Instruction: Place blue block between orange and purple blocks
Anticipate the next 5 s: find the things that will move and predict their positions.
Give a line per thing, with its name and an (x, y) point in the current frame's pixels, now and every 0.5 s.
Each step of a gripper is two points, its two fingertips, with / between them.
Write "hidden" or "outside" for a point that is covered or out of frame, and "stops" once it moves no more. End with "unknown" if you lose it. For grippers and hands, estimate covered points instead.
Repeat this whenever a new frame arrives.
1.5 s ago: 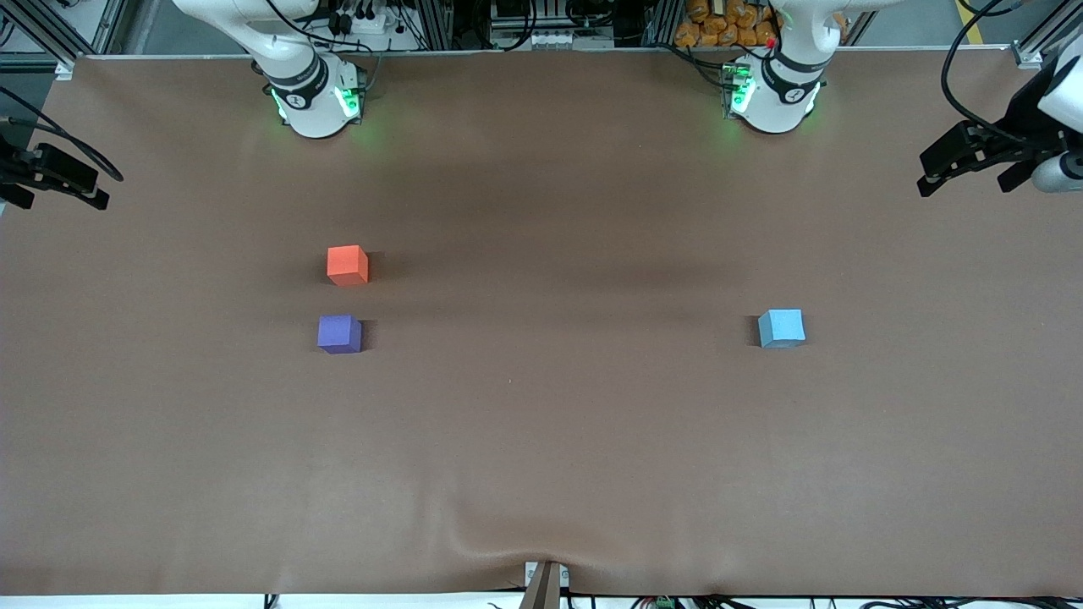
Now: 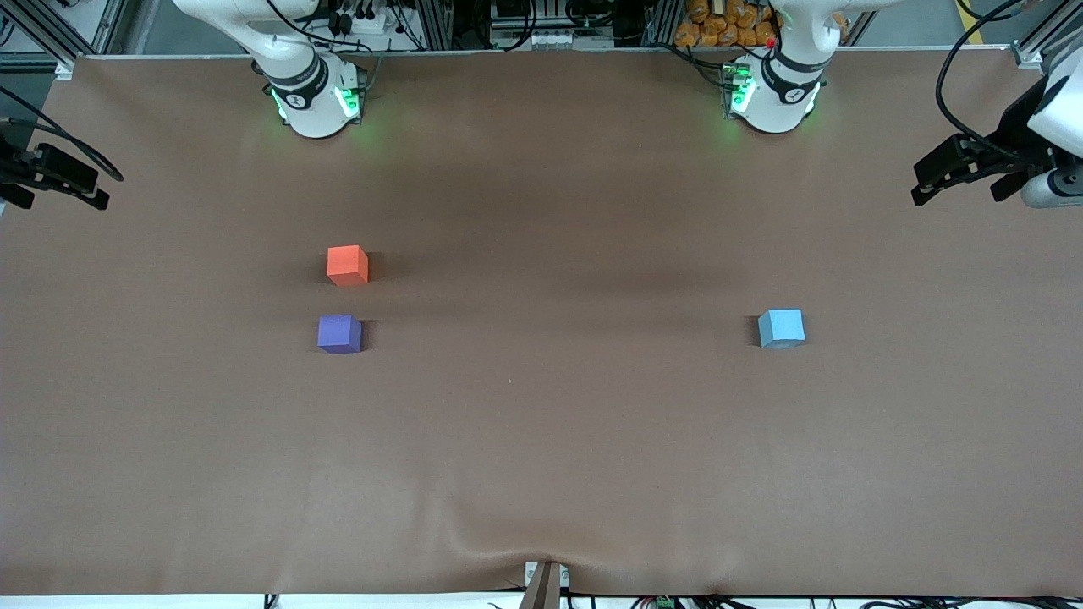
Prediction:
robot's left gripper: (918, 201)/(990, 195) (912, 207)/(983, 202) (900, 224)/(969, 219) (850, 281)/(908, 277) (792, 312)/(840, 310) (773, 321)/(818, 319) (772, 330)/(815, 328) (769, 329)/(812, 329) (763, 328)/(790, 329) (677, 317)/(704, 325) (551, 284)/(577, 290)
robot's right gripper: (35, 203)/(105, 204) (35, 203)/(103, 204) (37, 203)/(105, 205) (40, 204)/(107, 206) (39, 204)/(105, 206) (41, 204)/(107, 207) (40, 204)/(106, 207) (38, 202)/(103, 206) (49, 204)/(115, 206) (59, 206)/(127, 206) (60, 206)/(127, 205)

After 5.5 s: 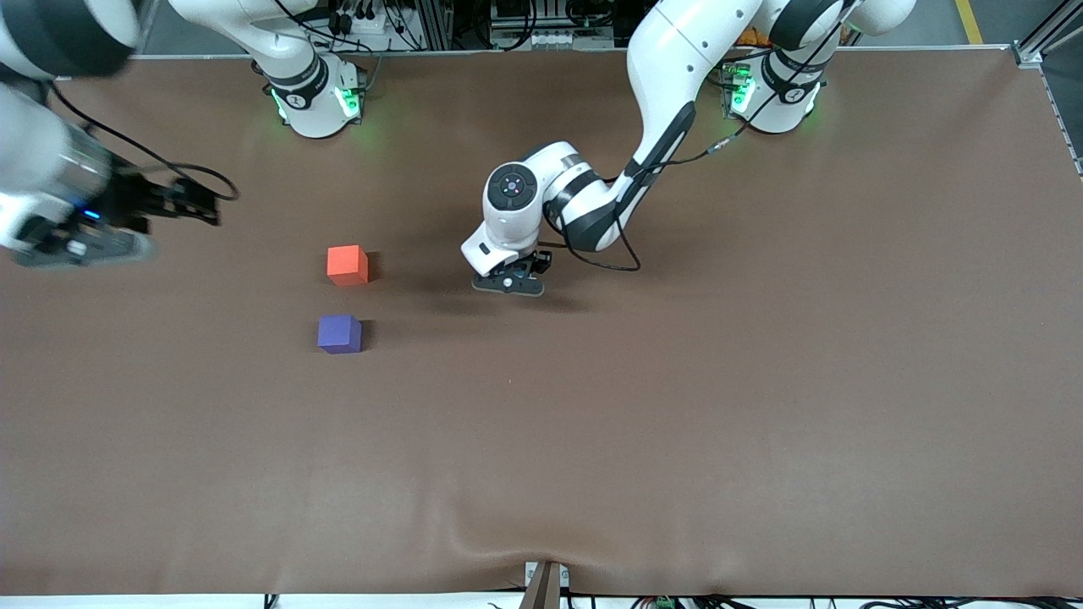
light blue block: hidden hidden (508, 283) (508, 283) (508, 283) (508, 283) (488, 287) (404, 301) (348, 294) (326, 295) (333, 299)
robot's left gripper: (500, 269)/(525, 271) (485, 279)/(523, 282) (567, 326)/(620, 317) (744, 308)/(804, 298) (842, 290)/(906, 283) (872, 246)/(939, 239) (881, 237)/(949, 231) stops
robot's right gripper: (154, 229)/(218, 220) (261, 268)/(314, 256) (357, 278)/(405, 264) (461, 271)/(506, 261) (473, 286)/(516, 278) (489, 282)/(531, 278) (485, 286)/(512, 284) (379, 288)/(407, 292) (336, 279)/(365, 279) (308, 291)/(336, 290) (319, 294)/(345, 293)

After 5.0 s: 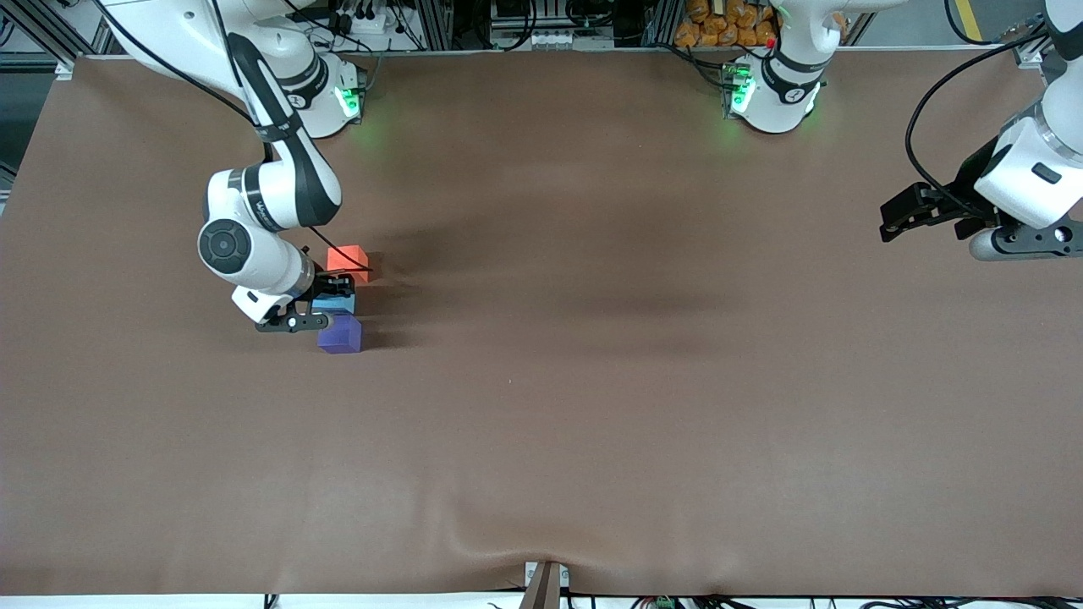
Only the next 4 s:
robot's left gripper: (886, 236)/(954, 233) (886, 237)/(954, 233) (892, 238)/(960, 234) (892, 238)/(960, 234) (892, 238)/(960, 234) (892, 238)/(960, 234) (902, 225)/(973, 223) (917, 205)/(991, 203) (918, 194)/(993, 193)
robot's right gripper: (319, 294)/(345, 293) (323, 299)/(349, 298) (327, 299)/(353, 297) (329, 299)/(355, 296) (328, 298)/(360, 295) (302, 300)/(347, 296) (163, 309)/(216, 306) (55, 233)/(120, 229) outside/(72, 187)

